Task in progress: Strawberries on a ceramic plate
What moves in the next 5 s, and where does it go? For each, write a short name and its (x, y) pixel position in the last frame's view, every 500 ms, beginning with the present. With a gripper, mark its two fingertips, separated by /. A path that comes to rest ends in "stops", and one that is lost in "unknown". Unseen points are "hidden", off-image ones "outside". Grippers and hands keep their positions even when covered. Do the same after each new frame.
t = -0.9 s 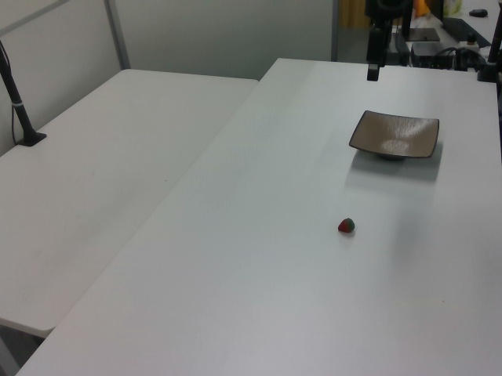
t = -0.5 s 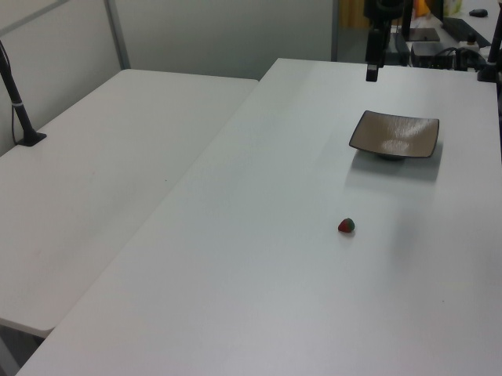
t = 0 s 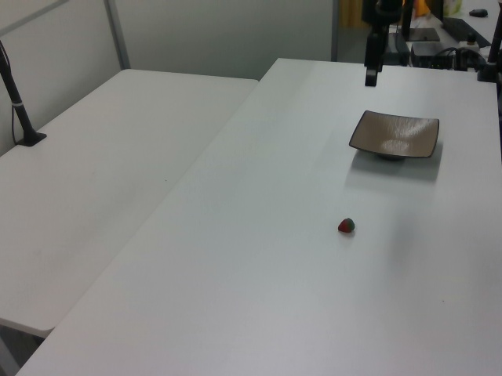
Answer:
red strawberry: (347, 226) (347, 226) (347, 226) (347, 226) (347, 226) (347, 226) (347, 226) (347, 226) (347, 207) (354, 143) (362, 100)
gripper: (377, 72)/(371, 85) (361, 107)/(360, 123) (344, 138)/(343, 156) (333, 161)/(336, 181) (329, 184)/(337, 205) (337, 202)/(349, 226) (342, 214)/(353, 234) (346, 223)/(350, 232) (345, 215)/(350, 223) (352, 142)/(355, 150) (365, 99)/(367, 105)

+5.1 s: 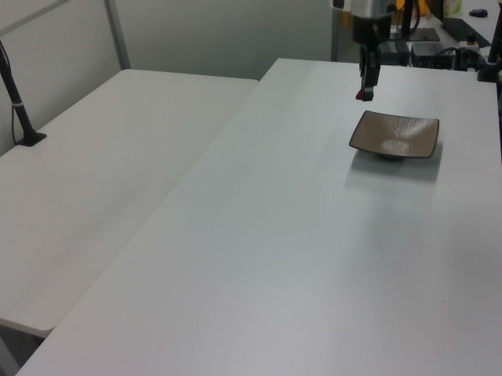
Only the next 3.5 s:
red strawberry: (364, 95) (376, 83) (376, 113) (381, 138) (382, 143) stops
gripper: (366, 95)/(367, 101) (379, 80)/(381, 85) (377, 112)/(379, 117) (382, 136)/(385, 142) (383, 141)/(386, 147) (381, 121)/(388, 137) (375, 65)/(377, 83) (372, 51)/(369, 63)

